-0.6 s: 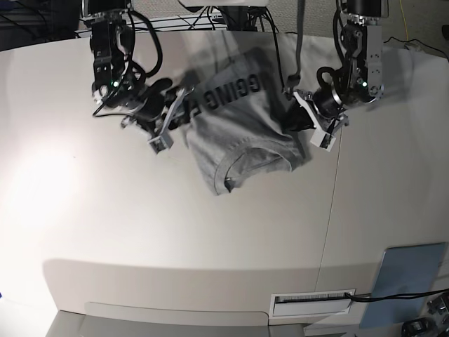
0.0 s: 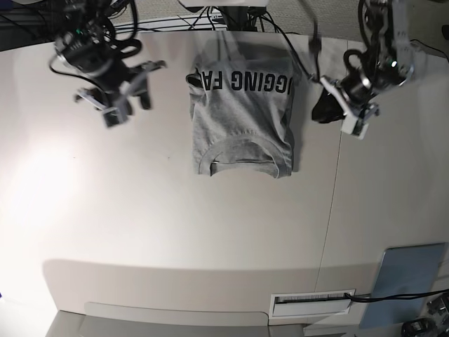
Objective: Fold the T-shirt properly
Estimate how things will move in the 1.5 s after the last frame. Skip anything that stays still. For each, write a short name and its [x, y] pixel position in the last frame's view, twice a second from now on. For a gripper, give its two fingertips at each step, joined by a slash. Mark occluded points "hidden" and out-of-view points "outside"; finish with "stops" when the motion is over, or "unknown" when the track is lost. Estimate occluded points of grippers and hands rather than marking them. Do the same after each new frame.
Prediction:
robot's left gripper: [333, 123]/[329, 121] [348, 41]/[344, 39] outside outside
robot's right gripper: [178, 94]/[164, 102] [131, 19]/[117, 24] outside outside

